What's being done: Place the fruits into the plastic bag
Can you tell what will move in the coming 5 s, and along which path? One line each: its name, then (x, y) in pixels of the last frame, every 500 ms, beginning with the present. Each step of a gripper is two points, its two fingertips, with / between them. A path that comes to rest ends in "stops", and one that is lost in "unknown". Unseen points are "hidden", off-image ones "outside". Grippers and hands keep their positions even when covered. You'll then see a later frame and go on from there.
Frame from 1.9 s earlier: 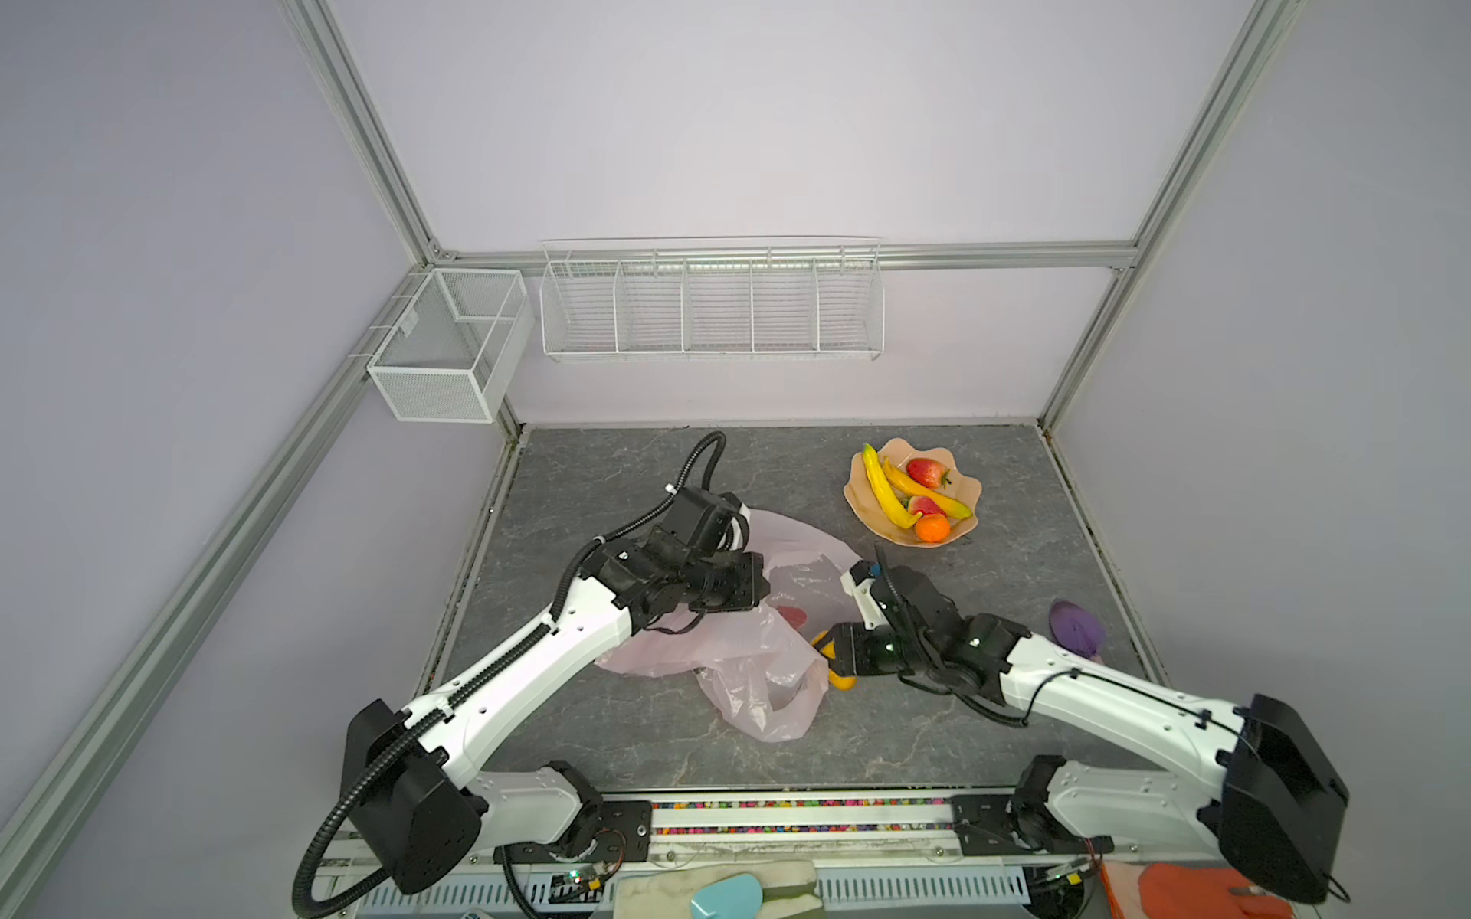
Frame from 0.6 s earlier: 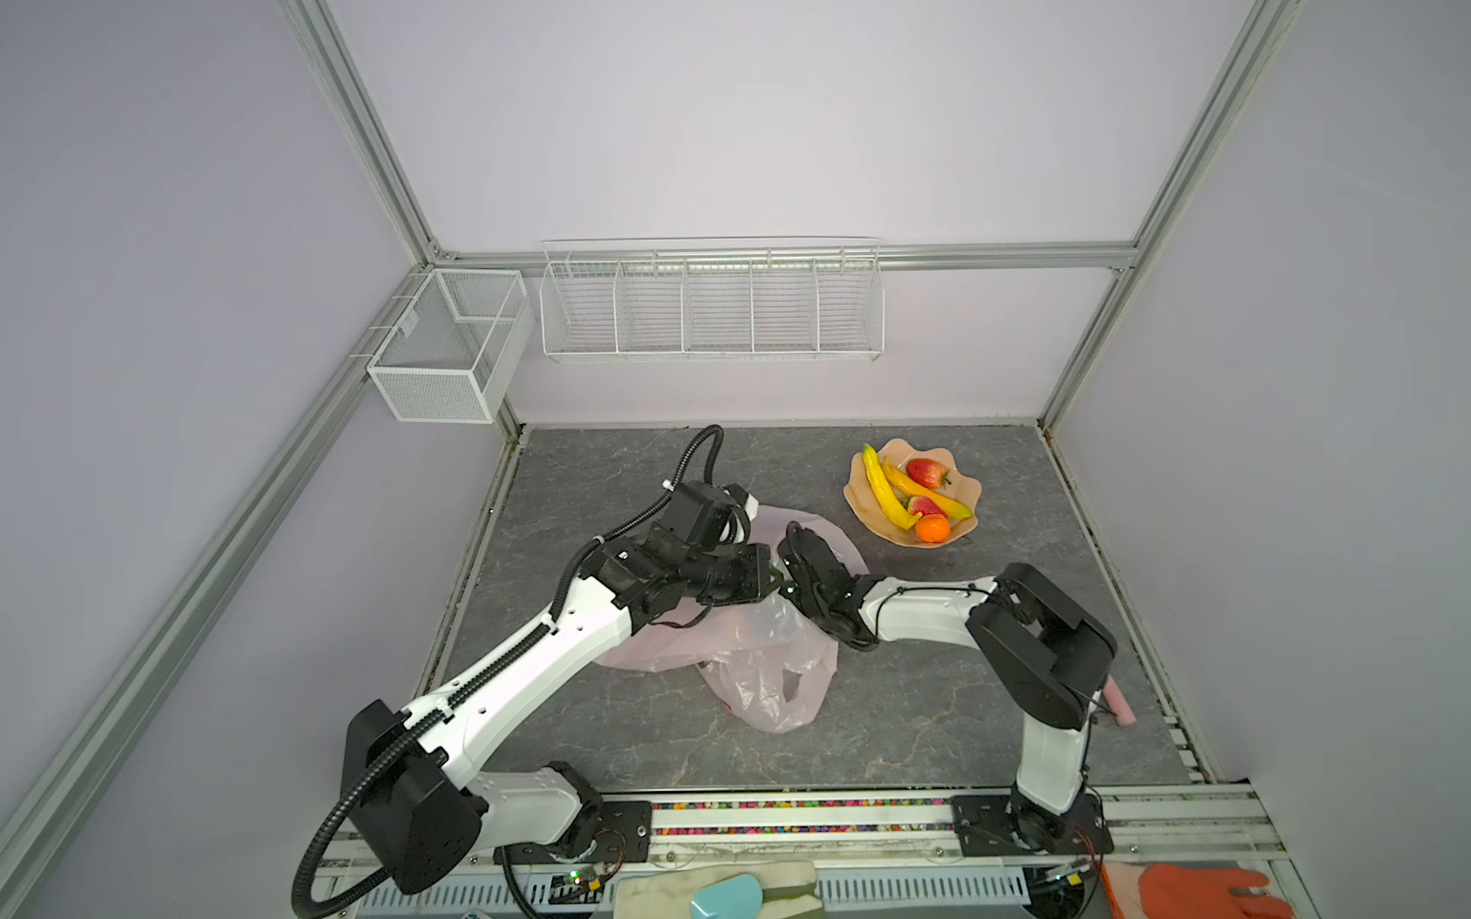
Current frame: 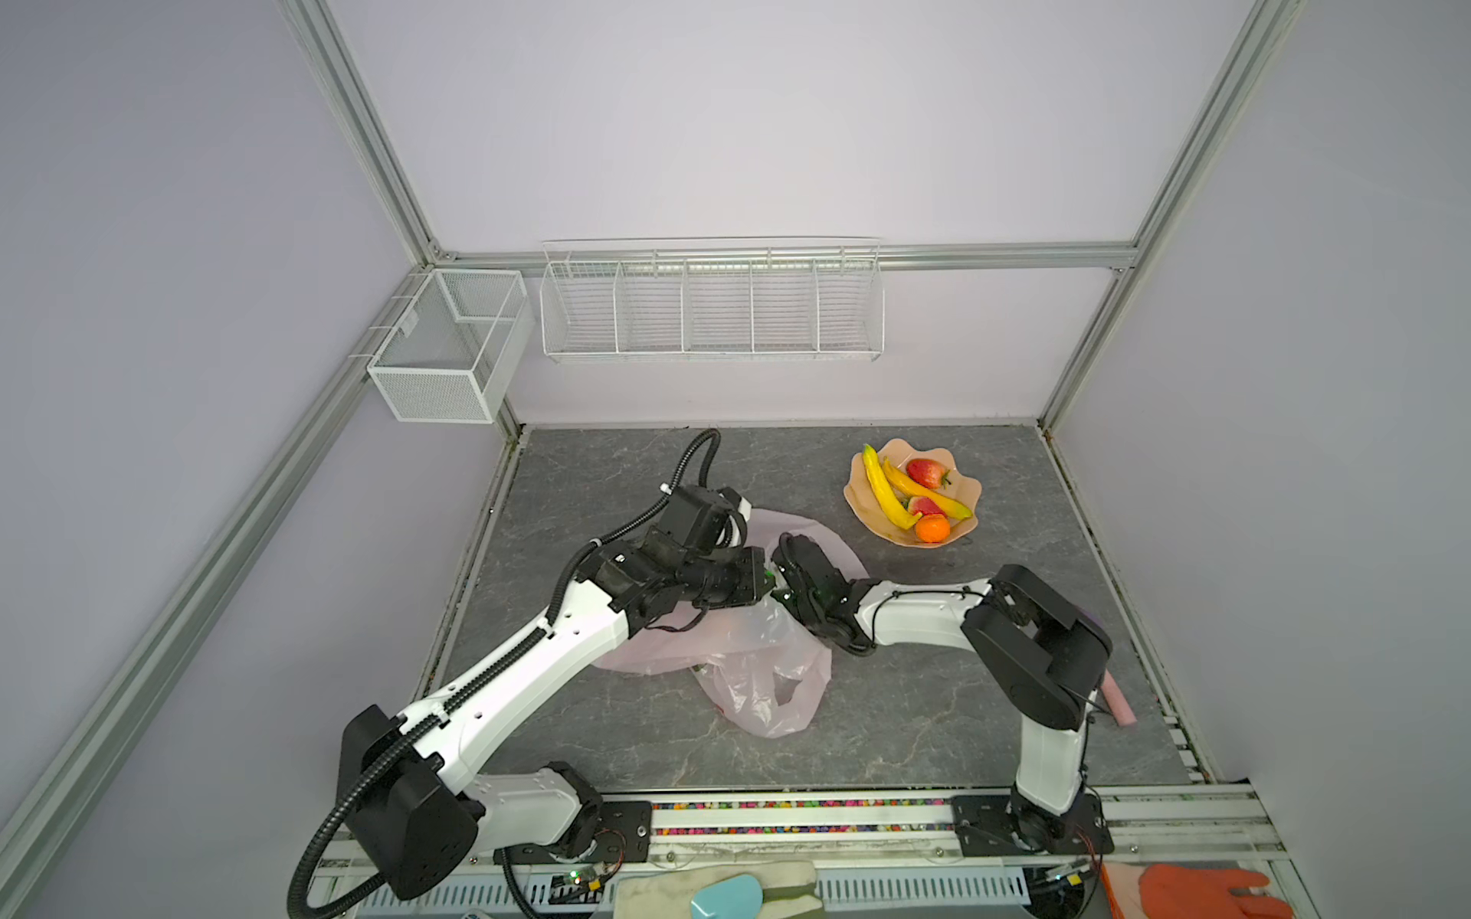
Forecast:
orange: (933, 526) (933, 526) (933, 526) (933, 526) (933, 526) (933, 526) (932, 527) (930, 528) (928, 528) hidden (920, 566)
robot's right gripper: (703, 598)/(735, 629) (729, 612)/(765, 636) (777, 628)/(818, 644) (817, 640)/(863, 651) (860, 593)/(907, 607) (908, 537)/(960, 545) (910, 526)/(955, 526) (912, 524)/(945, 523) (918, 516)/(947, 514) (923, 495)/(953, 498) (910, 554)/(934, 565)

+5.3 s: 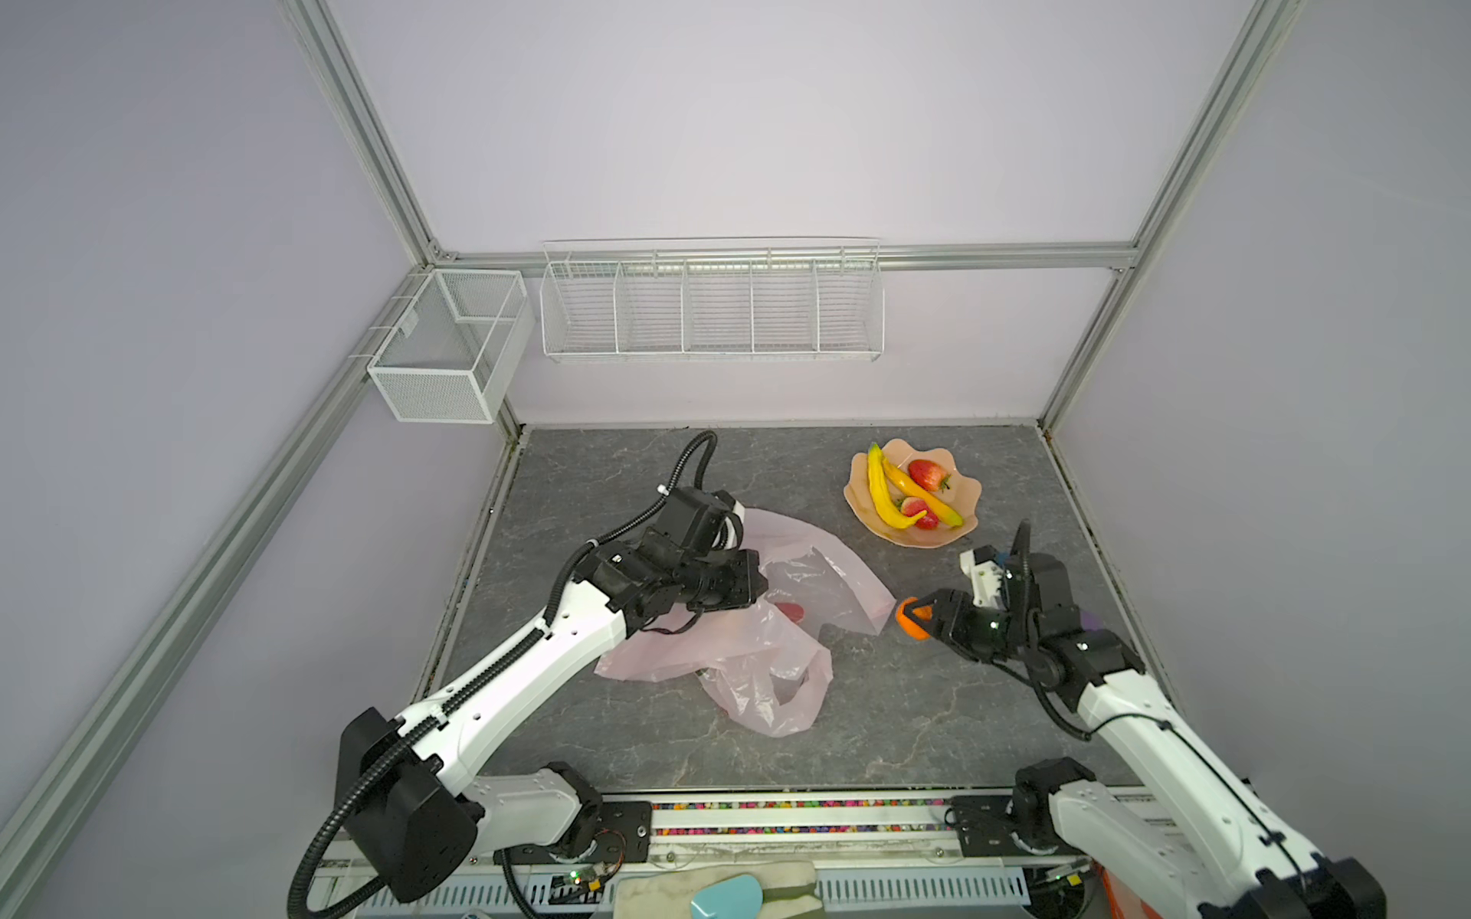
orange: (915, 618) (894, 651) (845, 641) (809, 625) hidden hidden hidden hidden hidden hidden hidden
robot's right gripper: (905, 609)/(924, 622) (890, 640)/(907, 655) (831, 636)/(849, 648) (756, 618)/(774, 629) (713, 592)/(729, 607) (700, 599)/(731, 627) (718, 608)/(759, 629) (764, 624)/(809, 637) (824, 634)/(871, 643) (828, 630)/(872, 634) (792, 612)/(821, 610)

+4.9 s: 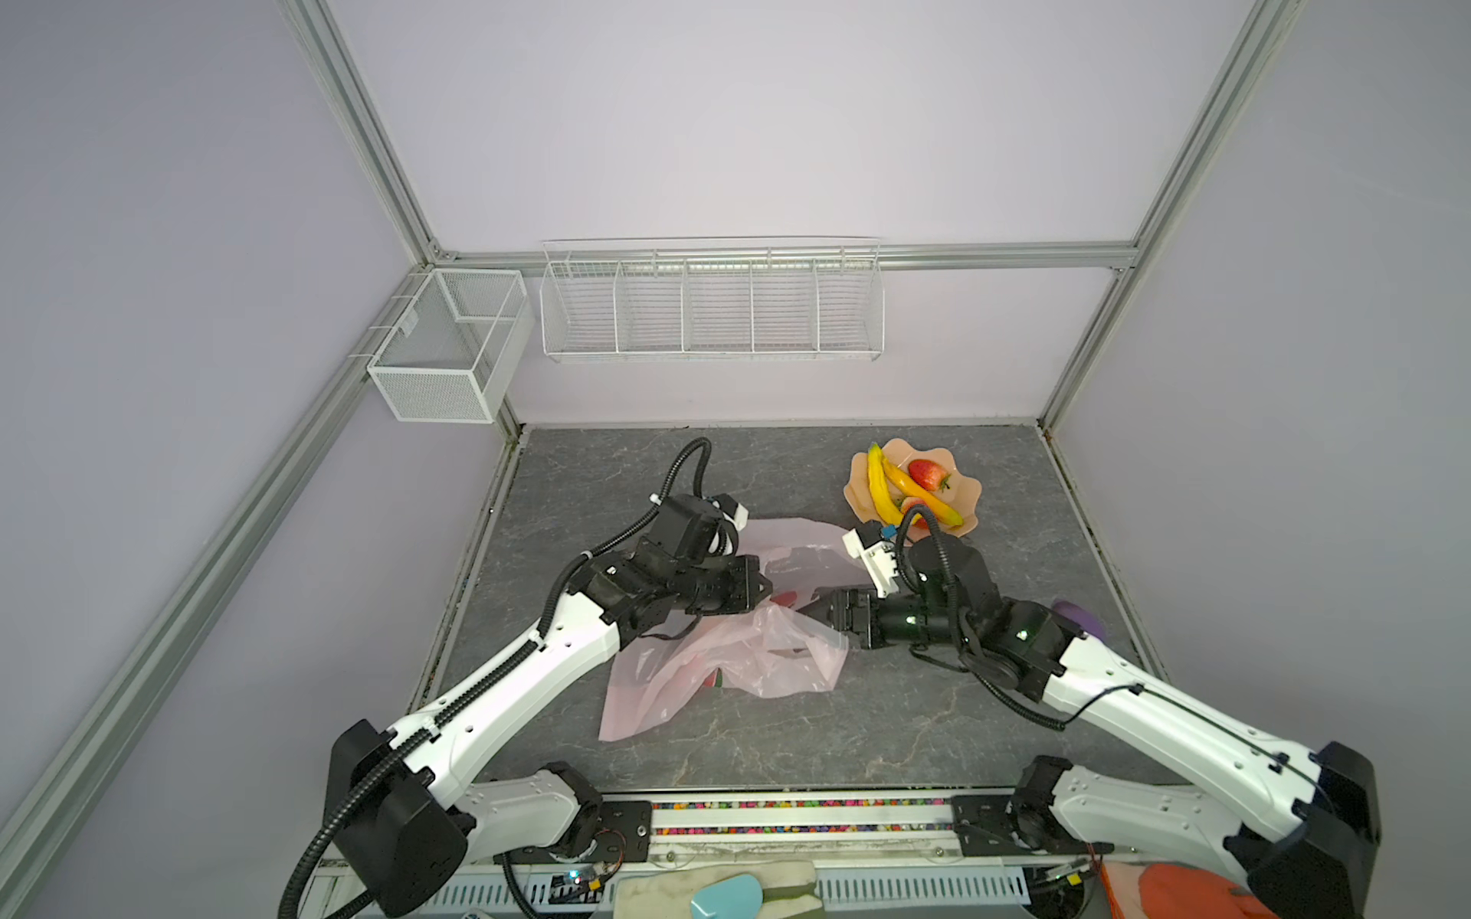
red apple: (926, 473) (926, 473) (926, 473) (926, 473) hidden (926, 473) (927, 474) (928, 476) hidden hidden (928, 535)
robot's right gripper: (793, 614)/(824, 612) (835, 598)/(877, 610) (875, 553)/(923, 571) (903, 509)/(957, 525) (908, 484)/(953, 493) (916, 466)/(960, 475) (915, 465)/(955, 472) (915, 472)/(947, 478) (922, 468)/(946, 472) (936, 460)/(959, 467) (922, 535)/(942, 547)

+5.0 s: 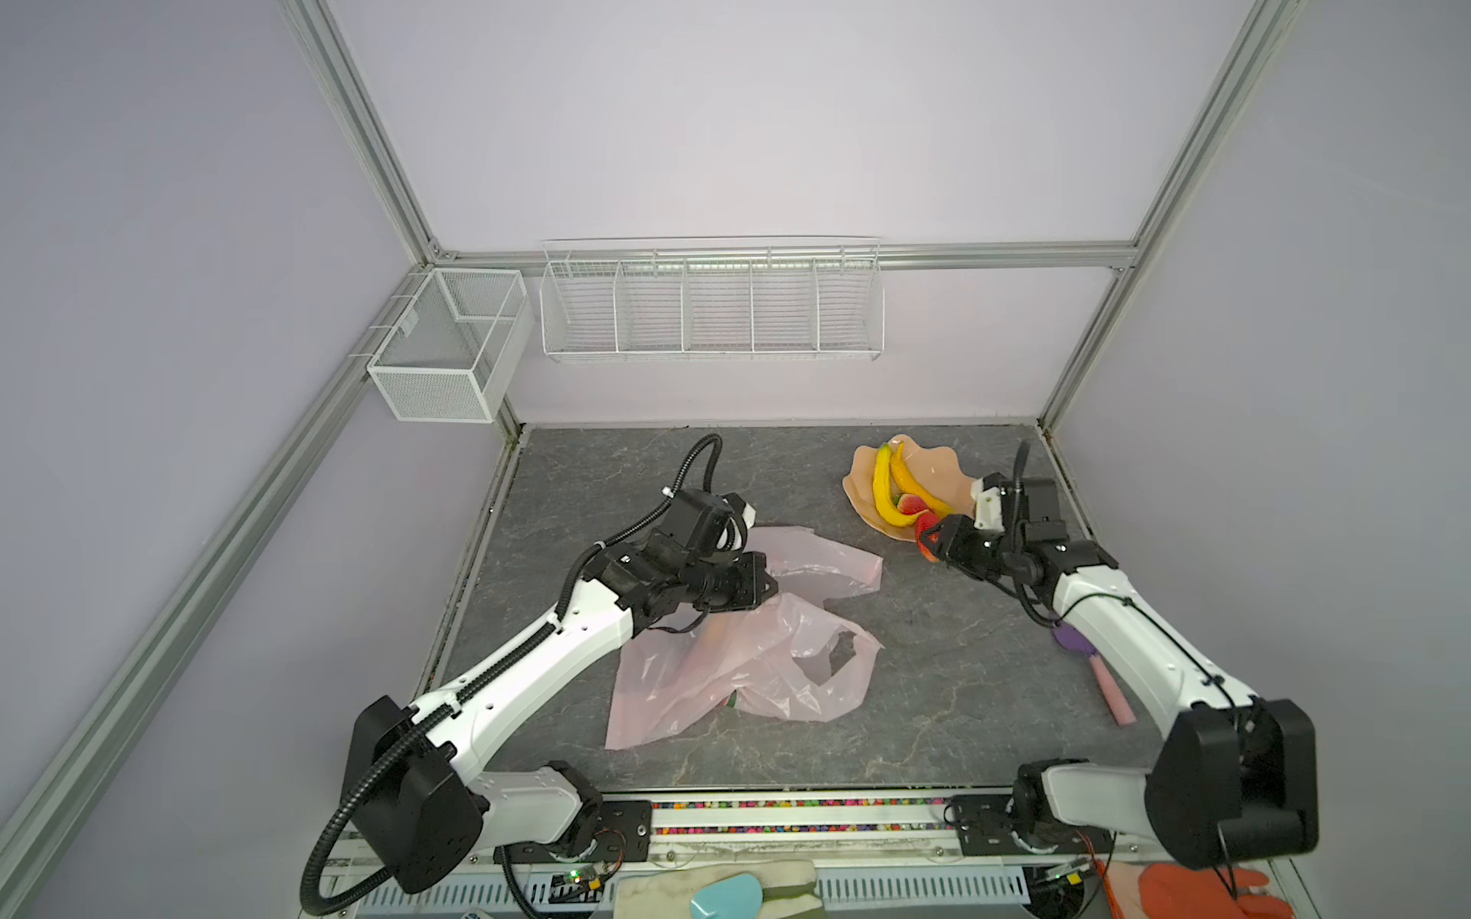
red apple: (928, 535) (899, 602) (843, 600) hidden hidden hidden hidden hidden hidden hidden hidden
robot's right gripper: (923, 535)/(942, 546) (892, 600)/(903, 615) (838, 603)/(847, 617) (733, 615)/(742, 629) (685, 620)/(704, 647) (717, 615)/(745, 643) (768, 617)/(804, 640) (841, 614)/(886, 636) (887, 618)/(937, 640) (905, 612)/(955, 635) (920, 526)/(965, 551)

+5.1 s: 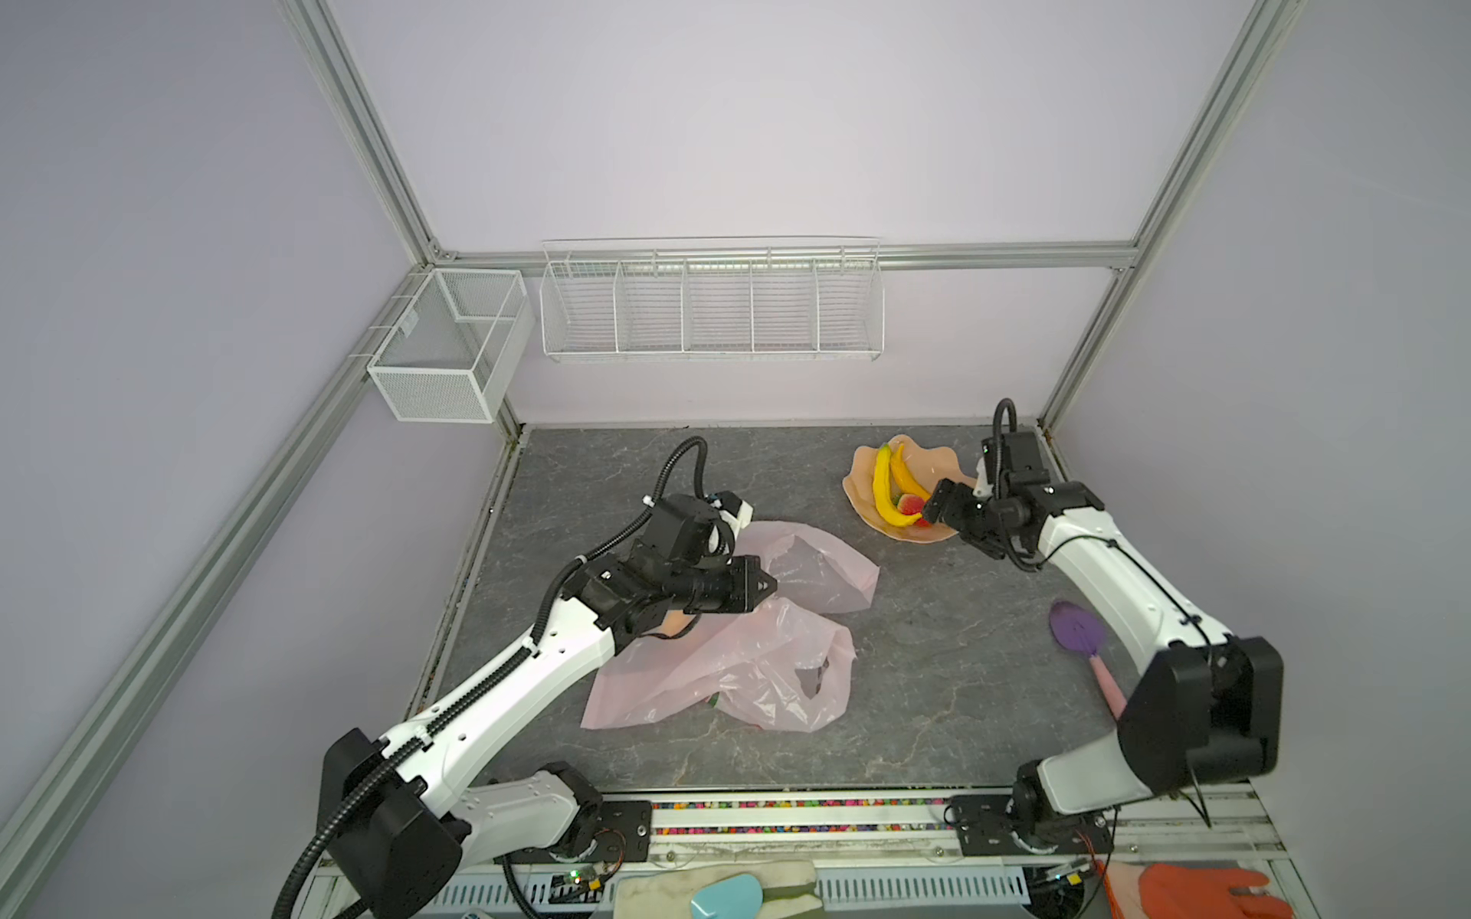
yellow banana: (922, 489) (922, 489) (922, 490) (922, 492) (922, 496) (935, 476) (936, 494) (913, 561) (885, 628) (838, 631) (772, 630)
robot's right gripper: (924, 508)/(968, 533) (910, 464)/(955, 483) (906, 470)/(944, 480) (897, 478)/(932, 486) (905, 485)/(925, 488) (927, 455)/(942, 456) (936, 466)/(950, 471) (898, 548)/(907, 555) (874, 603)/(879, 610) (818, 621)/(822, 629) (737, 609)/(741, 616)

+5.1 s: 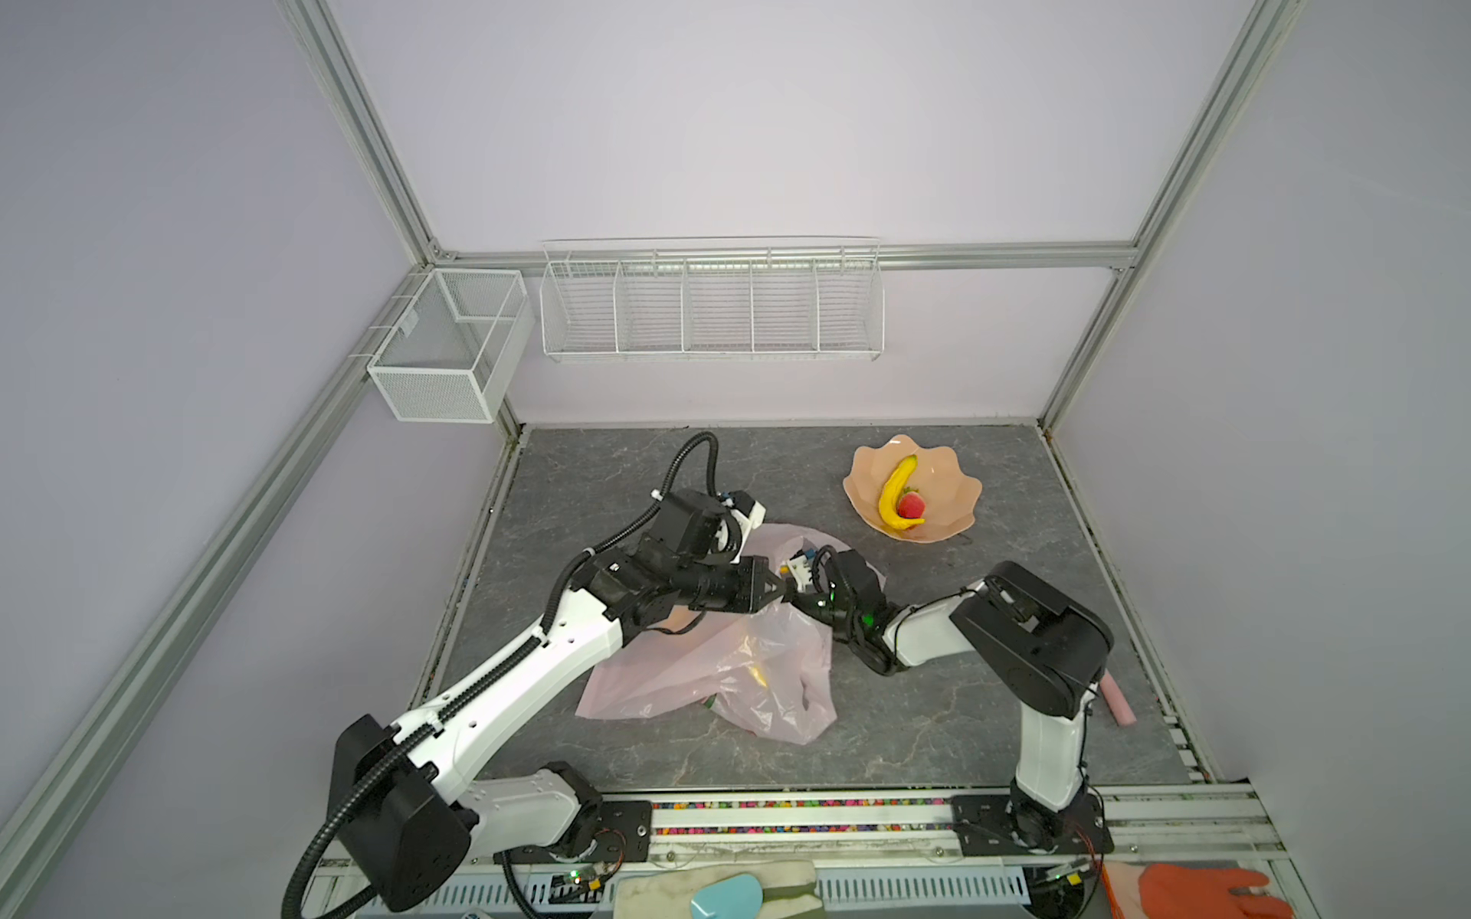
yellow banana: (763, 630) (752, 649) (748, 665) (750, 676) stops
robot's right gripper: (730, 605)/(734, 613) (691, 587)/(702, 608) (714, 598)/(737, 624) (757, 617)/(791, 641) (835, 616)/(877, 640) (880, 618)/(924, 640) (898, 615)/(942, 639) (906, 594)/(945, 618) (925, 517)/(953, 535) (916, 492)/(942, 507) (904, 488)/(931, 502)

